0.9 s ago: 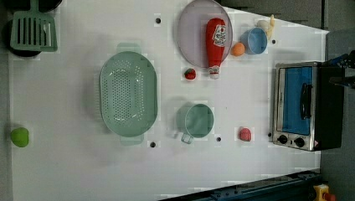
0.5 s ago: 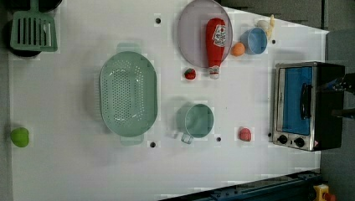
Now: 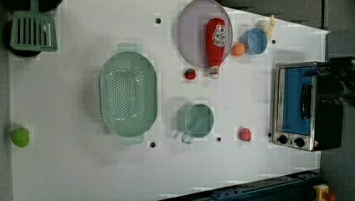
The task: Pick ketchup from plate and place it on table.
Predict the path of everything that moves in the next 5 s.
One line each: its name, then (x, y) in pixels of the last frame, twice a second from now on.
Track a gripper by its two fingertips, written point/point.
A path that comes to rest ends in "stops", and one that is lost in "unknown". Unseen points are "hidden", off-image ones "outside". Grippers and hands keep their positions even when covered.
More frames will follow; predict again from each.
red ketchup bottle: (216, 46) (216, 46) (216, 46) (216, 46) (216, 45) (219, 44) (225, 43) (275, 50) (300, 65) (270, 92) (245, 102)
black robot gripper: (304, 74)/(317, 98) (251, 71)/(270, 84) (229, 65)/(248, 71) (216, 56)/(234, 61) (208, 49)/(225, 54) (209, 48)/(226, 52) (213, 47)/(232, 51) (260, 51)/(283, 59) (282, 65)/(308, 75) (256, 93)/(277, 104) (236, 102)/(251, 114)

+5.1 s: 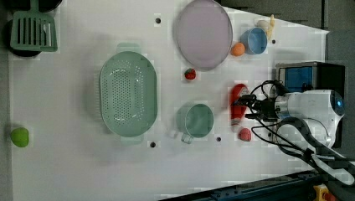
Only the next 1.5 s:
red ketchup bottle: (239, 104) (234, 107) stops
black robot gripper: (231, 104)/(245, 116) (249, 97)/(266, 111) (292, 77)/(306, 96) (334, 71)/(344, 92)

